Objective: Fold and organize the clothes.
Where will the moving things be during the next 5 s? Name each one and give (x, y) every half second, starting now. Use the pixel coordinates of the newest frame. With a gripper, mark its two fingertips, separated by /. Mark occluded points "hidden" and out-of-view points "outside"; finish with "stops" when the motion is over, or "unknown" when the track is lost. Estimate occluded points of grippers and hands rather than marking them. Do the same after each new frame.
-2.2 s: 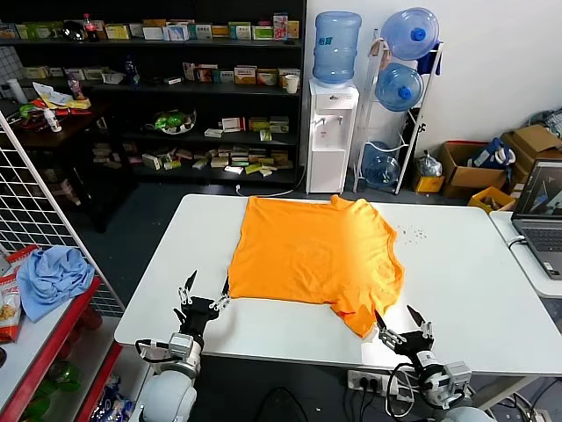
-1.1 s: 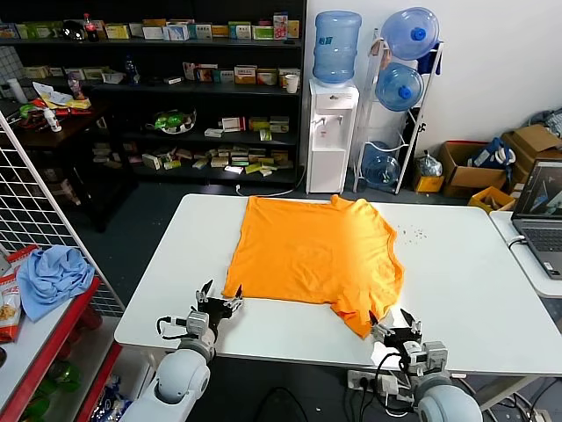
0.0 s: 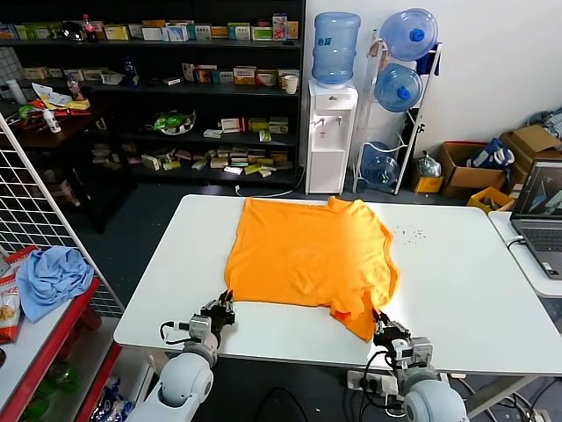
orange T-shirt: (315, 261) (316, 270) (322, 282) (323, 276) (322, 265) (321, 264) (321, 265) (321, 265) (321, 268) (322, 279) (325, 291)
robot's left gripper: (227, 293)/(231, 294) (226, 301)/(228, 301) (221, 310)/(223, 311) (227, 293)/(229, 294) (229, 274)/(231, 275) (222, 271)/(234, 274) (213, 281)/(243, 286) (213, 279)/(240, 283) (222, 287)/(231, 288) (223, 304)/(225, 304) (226, 330)/(228, 330)
robot's right gripper: (379, 316)/(376, 316) (392, 324)/(389, 324) (409, 339)/(406, 340) (406, 312)/(404, 313) (395, 279)/(393, 279) (400, 278)/(385, 281) (425, 299)/(393, 305) (417, 304)/(388, 308) (408, 309)/(397, 311) (417, 316)/(414, 317) (422, 336)/(418, 337)

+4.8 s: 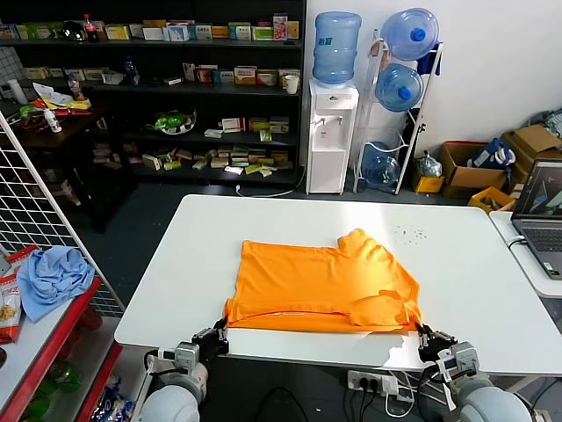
orange T-shirt: (324, 288) (328, 296) (328, 296) (328, 296) (328, 296) (328, 296) (328, 296) (328, 297) (329, 306) (330, 314) (331, 319)
robot's left gripper: (224, 320)/(226, 320) (221, 326)/(232, 328) (211, 298)/(242, 304) (222, 262)/(252, 268) (230, 246)/(258, 250) (231, 246)/(257, 249) (237, 250)/(251, 252) (241, 255)/(243, 255) (238, 259)/(240, 260) (244, 285)/(246, 285) (239, 303)/(248, 304)
robot's right gripper: (421, 328)/(418, 329) (429, 336)/(414, 340) (438, 305)/(404, 314) (425, 269)/(394, 274) (410, 248)/(382, 251) (399, 249)/(373, 251) (384, 254)/(374, 254) (382, 251)/(379, 251) (395, 266)/(392, 266) (412, 302)/(409, 303) (419, 317)/(405, 320)

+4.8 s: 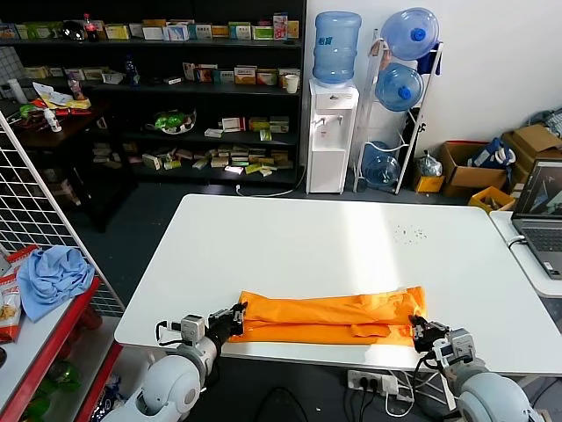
orange T-shirt: (331, 319) (331, 319) (331, 319) (328, 317) (303, 311) (248, 296) (260, 298) (273, 299) (280, 300) stops
robot's left gripper: (245, 302)/(248, 302) (231, 305)/(251, 307) (226, 312)/(252, 312) (241, 314)/(249, 315) (223, 299)/(226, 299) (164, 274)/(166, 274) (190, 268)/(192, 268) (252, 280)/(254, 280) (297, 284)/(300, 284) (302, 284)/(321, 284) (254, 281)/(283, 282)
robot's right gripper: (416, 317)/(410, 318) (422, 316)/(397, 323) (424, 319)/(390, 328) (422, 318)/(389, 327) (420, 308)/(386, 316) (413, 294)/(379, 302) (420, 293)/(386, 301) (428, 297)/(393, 303) (426, 297)/(391, 303) (425, 294)/(390, 300) (422, 295)/(387, 302)

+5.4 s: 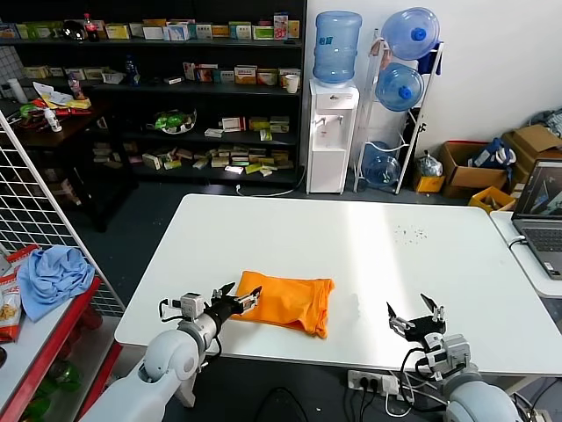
orange T-shirt: (284, 302) (284, 302) (286, 302) (272, 299) (205, 282) (132, 256) (125, 258) (145, 271) (180, 279) (231, 279) (266, 279)
robot's left gripper: (234, 284)/(263, 287) (236, 291)/(262, 294) (246, 294)/(260, 295) (240, 290)/(243, 290) (180, 278)/(184, 278) (97, 241)/(101, 242) (98, 238)/(101, 240) (150, 262)/(154, 264) (206, 279)/(210, 280) (262, 275)/(265, 275) (299, 269)/(312, 269)
robot's right gripper: (423, 297)/(389, 305) (427, 299)/(392, 306) (426, 297)/(391, 305) (421, 296)/(387, 304) (407, 292)/(373, 299) (396, 290)/(363, 298) (392, 290)/(359, 297) (402, 293)/(368, 300) (415, 297)/(380, 304) (426, 301)/(390, 307) (430, 301)/(395, 307)

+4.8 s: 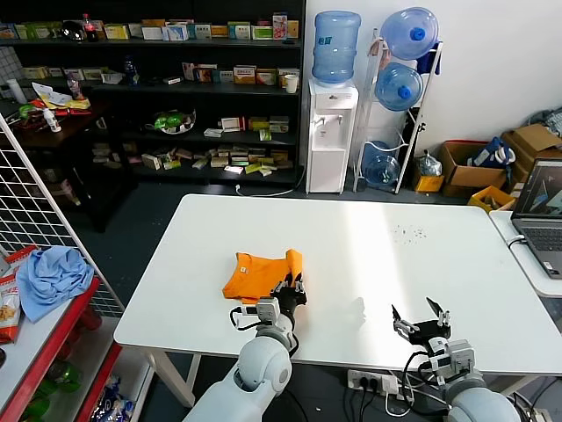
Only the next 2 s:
orange T-shirt: (263, 279) (270, 280) (277, 282) (283, 283) (283, 283)
robot's left gripper: (290, 271)/(296, 271) (293, 266)/(317, 263) (224, 266)/(256, 269) (186, 272)/(220, 279) (179, 275)/(213, 284)
robot's right gripper: (429, 301)/(394, 307) (429, 300)/(394, 306) (433, 286)/(397, 291) (431, 285)/(396, 289) (431, 277)/(395, 282)

